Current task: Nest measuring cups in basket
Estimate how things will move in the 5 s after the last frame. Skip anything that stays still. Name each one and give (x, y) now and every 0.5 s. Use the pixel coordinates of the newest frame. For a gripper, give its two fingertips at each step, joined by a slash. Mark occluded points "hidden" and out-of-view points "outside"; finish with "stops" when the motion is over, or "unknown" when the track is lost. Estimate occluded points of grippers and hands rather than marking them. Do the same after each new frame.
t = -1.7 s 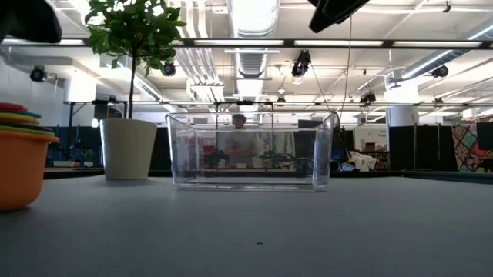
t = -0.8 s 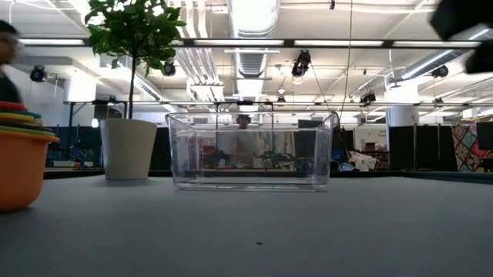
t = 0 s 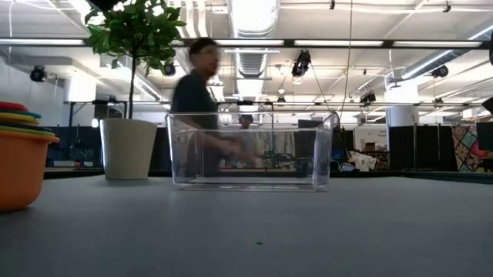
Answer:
blue measuring cup: hidden hidden (390, 71) (233, 82) (198, 83) (191, 74) (193, 71) (196, 78) (199, 119) (193, 168) (183, 193)
robot's left gripper: outside outside outside (145, 17)/(124, 4) (146, 41)/(122, 28) (162, 54)/(135, 38) (161, 63)/(140, 53) (156, 63)/(141, 56) (156, 62)/(145, 57) (145, 60)/(144, 60) (142, 64)/(142, 64)
robot's right gripper: outside outside (368, 28)/(368, 29) (252, 80)/(252, 80) (216, 63)/(216, 63) (215, 62)/(215, 62) (214, 61)/(214, 61) (214, 61)/(214, 61) (214, 60)/(214, 60) (215, 59)/(213, 62) (253, 35)/(251, 37)

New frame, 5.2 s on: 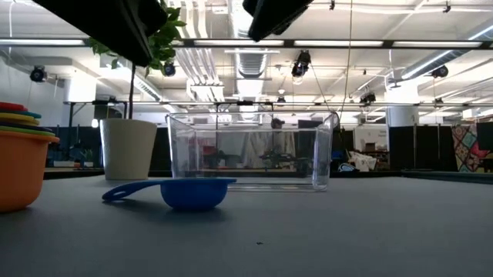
blue measuring cup: (182, 193) (182, 193) (182, 193) (182, 193) (185, 192) (191, 191) (192, 160) (147, 88) (30, 38) (9, 98) (8, 101)
robot's left gripper: (145, 63)/(145, 63) (160, 55)/(159, 54) (177, 107)/(159, 99) (174, 167)/(146, 168) (176, 178)/(145, 182) (171, 199)/(139, 207) (168, 191)/(150, 195) (131, 97)/(109, 87) outside outside outside
robot's right gripper: (264, 12)/(262, 16) outside outside outside outside outside outside outside outside outside outside

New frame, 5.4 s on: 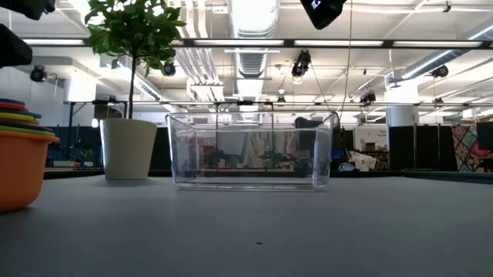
blue measuring cup: (8, 103) (8, 103) (11, 110) (20, 92) (32, 73) (81, 51) (153, 10) (190, 20) (224, 46) (252, 97) (254, 131)
nested measuring cups with orange outer cup: (17, 156) (17, 156) (20, 158) (27, 137) (39, 114) (89, 80) (158, 36) (195, 41) (227, 62) (254, 110) (256, 146)
robot's left gripper: outside outside outside outside outside (43, 95)/(24, 89) (120, 60)/(111, 51) (163, 60)/(158, 54) (203, 76)/(201, 72) (226, 124)/(224, 122) (227, 158)/(224, 157)

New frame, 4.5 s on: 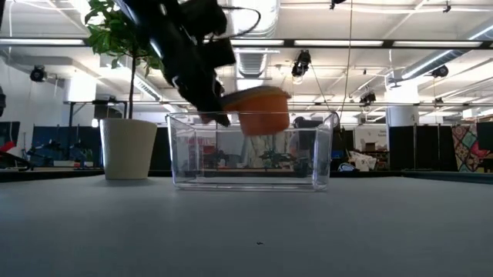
blue measuring cup: (252, 97) (254, 131) (246, 144) stops
nested measuring cups with orange outer cup: (254, 110) (256, 146) (249, 160) stops
robot's left gripper: (226, 124)/(224, 122) (227, 158)/(224, 157) (225, 158)/(222, 155) (230, 82)/(229, 71) (182, 35)/(178, 21) (140, 9)/outside outside outside (101, 6)/outside (106, 21)/(101, 16) (108, 28)/(104, 25)
robot's right gripper: outside outside outside outside outside outside outside outside (393, 4)/(391, 6) (395, 21)/(393, 22) (395, 21)/(393, 23)

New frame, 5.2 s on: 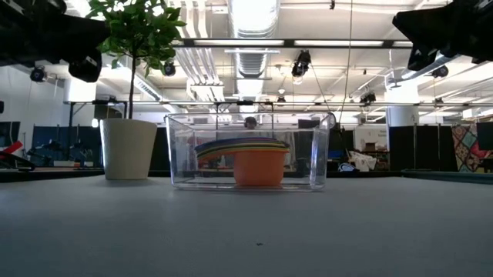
robot's left gripper: (108, 31)/(104, 27) (108, 46)/(104, 43) stops
robot's right gripper: (395, 22)/(393, 24) (395, 36)/(393, 38) (395, 52)/(393, 54) (396, 60)/(394, 62) (396, 58)/(394, 59) stops

